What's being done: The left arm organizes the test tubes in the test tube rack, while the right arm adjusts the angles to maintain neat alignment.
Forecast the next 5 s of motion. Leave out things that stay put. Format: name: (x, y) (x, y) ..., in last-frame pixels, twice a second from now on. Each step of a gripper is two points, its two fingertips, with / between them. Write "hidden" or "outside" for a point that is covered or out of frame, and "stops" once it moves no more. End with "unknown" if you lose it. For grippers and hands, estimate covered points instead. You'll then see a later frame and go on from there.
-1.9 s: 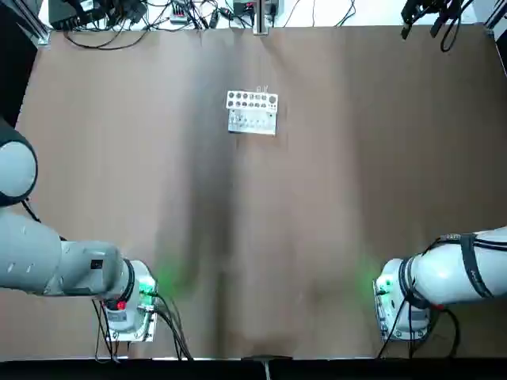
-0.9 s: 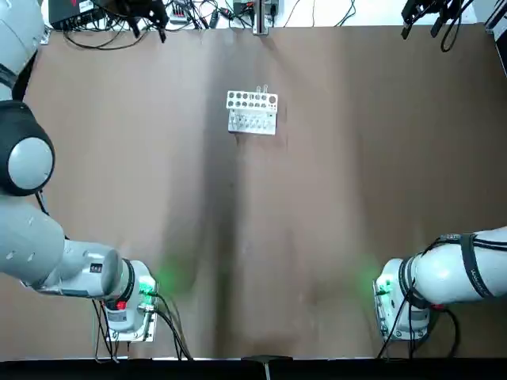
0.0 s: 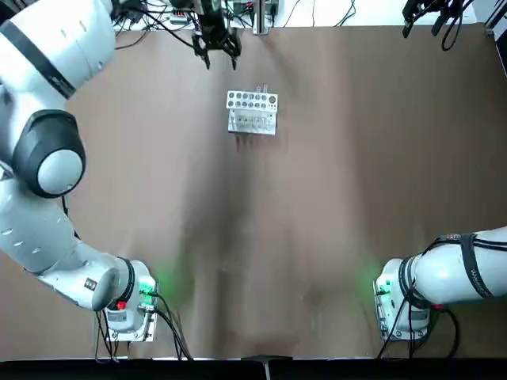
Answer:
left gripper: (208, 69)/(234, 70) (232, 86)/(257, 86) (238, 93)/(259, 93) (242, 99)/(259, 100) (244, 105)/(258, 106) (244, 105)/(256, 106) stops

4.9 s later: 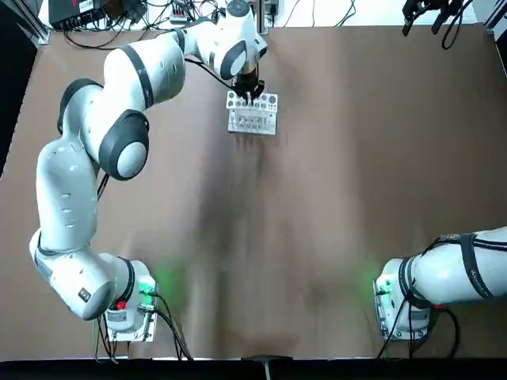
clear test tube: (250, 112) (250, 112) (250, 110) (250, 107) (251, 105) (251, 100) (251, 95) (251, 88) (250, 80) (248, 76) (246, 76)
left gripper: (247, 104)/(253, 105) (247, 104)/(253, 105) (247, 104)/(253, 104) (248, 102)/(253, 102) (248, 100)/(253, 100) (248, 96)/(253, 96) (247, 91)/(253, 91) (247, 84)/(253, 84) (246, 76)/(253, 76) (244, 72)/(250, 72) (242, 72)/(248, 72)

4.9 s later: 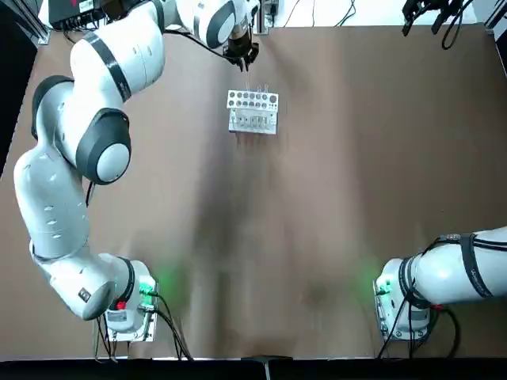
clear test tube: (246, 75) (247, 78) (248, 81) (249, 83) (250, 86) (250, 94) (250, 100) stops
left gripper: (242, 71)/(247, 71) (243, 74)/(249, 74) (244, 77)/(251, 77) (245, 79)/(251, 79) (246, 81)/(252, 81) (246, 82)/(252, 82) (241, 78)/(254, 78) (205, 52)/(228, 54) (146, 30)/(173, 33) (93, 23)/(119, 24) (84, 25)/(110, 26)
right gripper: (405, 36)/(435, 34) (405, 36)/(435, 34) (405, 36)/(435, 34) (405, 36)/(435, 34) (405, 36)/(435, 34) (405, 36)/(435, 34) (405, 36)/(435, 34) (396, 38)/(425, 35) (360, 54)/(387, 47) (307, 76)/(330, 68) (266, 83)/(284, 80)

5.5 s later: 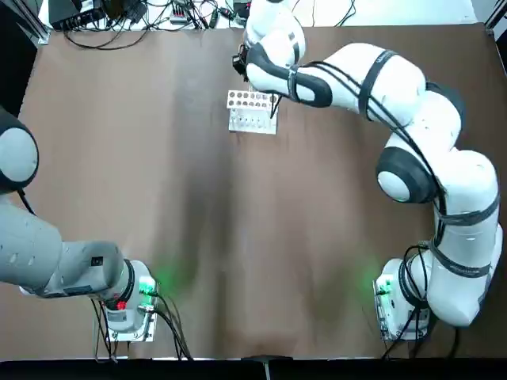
left gripper: (81, 26)/(107, 27) (81, 26)/(107, 27) (82, 22)/(108, 23) (85, 15)/(111, 17) (91, 16)/(117, 17) stops
right gripper: (245, 82)/(264, 81) (241, 88)/(260, 87) (243, 91)/(259, 90) (247, 89)/(259, 88) (249, 89)/(257, 88) (250, 88)/(257, 87) (251, 87)/(256, 86) (251, 85)/(256, 85) (249, 83)/(255, 83) (265, 71)/(269, 70) (315, 44)/(319, 42)

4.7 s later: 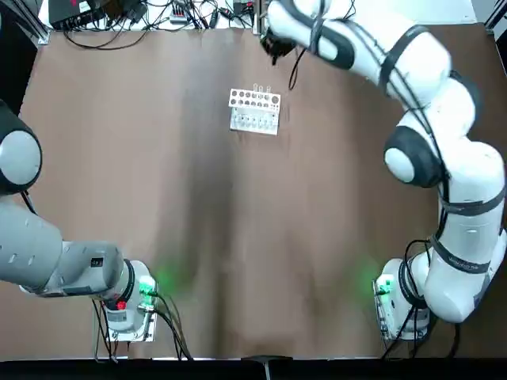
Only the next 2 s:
right gripper: (273, 65)/(276, 63) (336, 33)/(340, 31) (388, 17)/(392, 17) (406, 25)/(413, 25) (409, 35)/(419, 35)

